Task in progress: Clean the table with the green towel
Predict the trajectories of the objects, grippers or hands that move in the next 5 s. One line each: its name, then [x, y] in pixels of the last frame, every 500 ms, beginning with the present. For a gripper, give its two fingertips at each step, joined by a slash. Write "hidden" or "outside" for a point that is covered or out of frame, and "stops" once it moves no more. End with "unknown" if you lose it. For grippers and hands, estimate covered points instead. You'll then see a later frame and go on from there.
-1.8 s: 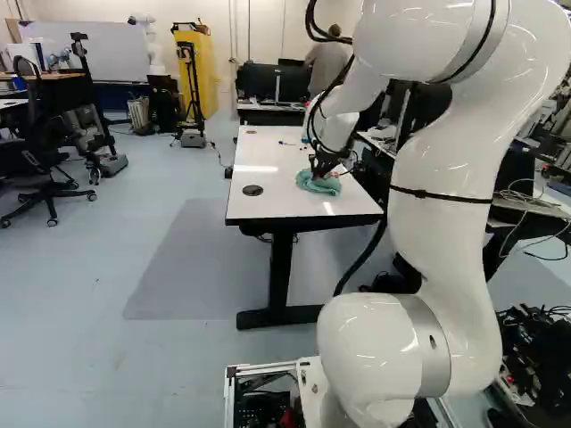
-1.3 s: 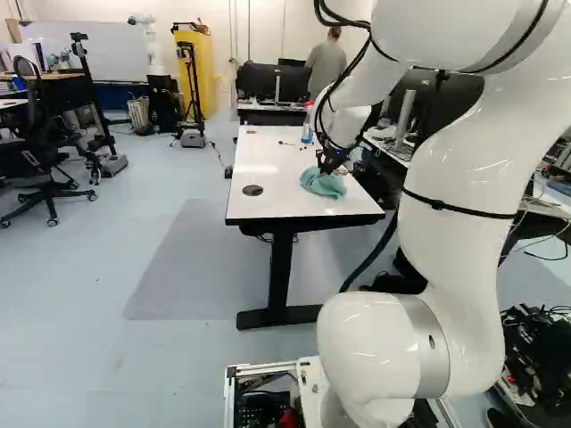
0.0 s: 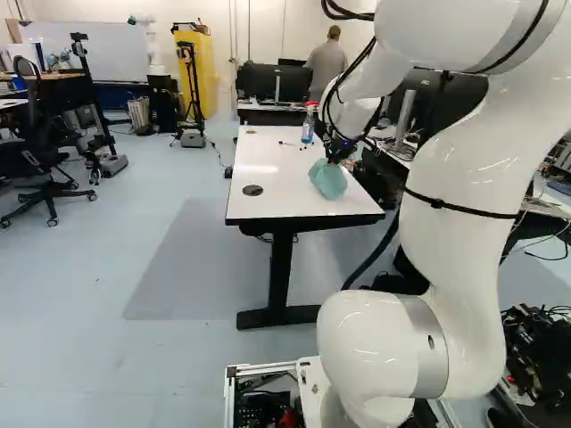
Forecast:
green towel: [328, 178] [329, 172] [326, 167] [322, 165] [319, 165] [319, 167] [319, 169] [319, 170] [319, 170] [315, 168] [311, 168]
robot's right gripper: [329, 165]/[330, 166] [330, 158]/[331, 159] [326, 154]/[327, 154] [319, 151]/[320, 151] [319, 153]/[320, 153] [318, 160]/[319, 160] [317, 164]/[318, 164] [317, 167]/[318, 167] [316, 166]/[317, 167] [311, 163]/[312, 163] [302, 162]/[303, 162]

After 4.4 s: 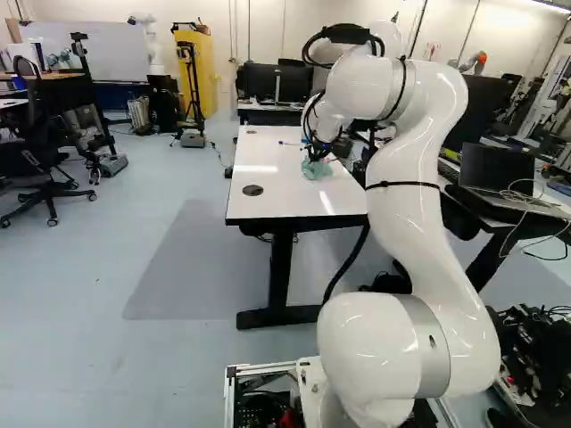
green towel: [316, 168] [312, 168] [309, 169] [311, 173] [313, 175] [316, 176] [320, 179] [323, 182] [322, 183] [313, 178] [301, 177]
robot's right gripper: [312, 164]/[313, 164] [304, 162]/[305, 162] [301, 165]/[302, 165] [304, 170]/[305, 170] [314, 173]/[315, 173] [317, 173]/[318, 173] [321, 169]/[322, 169] [324, 173]/[325, 173] [323, 173]/[324, 173] [313, 164]/[314, 164] [301, 163]/[302, 163]

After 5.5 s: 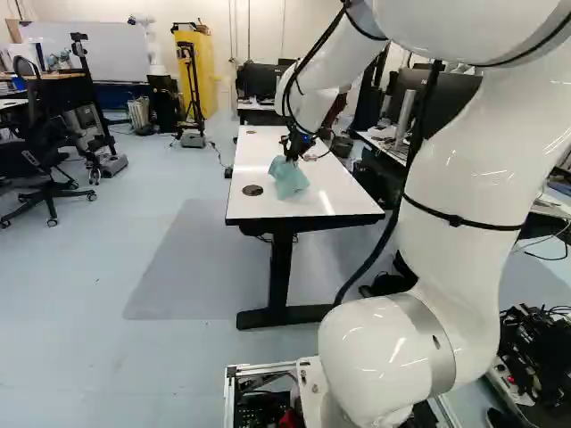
green towel: [288, 177] [276, 180] [264, 182] [258, 188] stops
robot's right gripper: [288, 163]/[289, 163] [276, 163]/[277, 163] [263, 165]/[264, 165] [250, 166]/[267, 166] [242, 160]/[277, 159] [253, 154]/[289, 154] [268, 155]/[304, 156] [283, 156]/[319, 159] [283, 158]/[319, 160] [284, 161]/[320, 163] [285, 168]/[321, 169]

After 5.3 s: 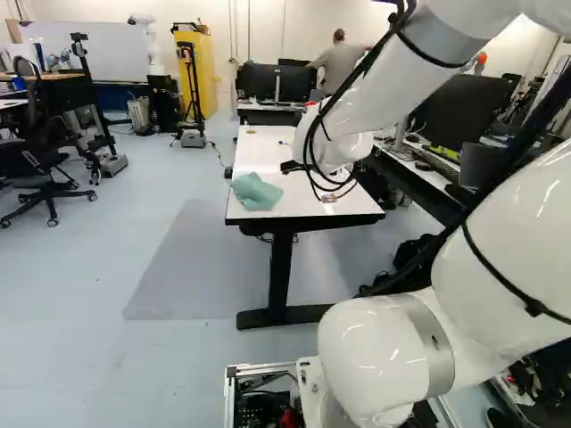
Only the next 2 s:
robot's right gripper: [287, 173]/[323, 173] [289, 182]/[326, 182] [291, 189]/[328, 189] [292, 193]/[330, 193] [293, 195]/[331, 195]

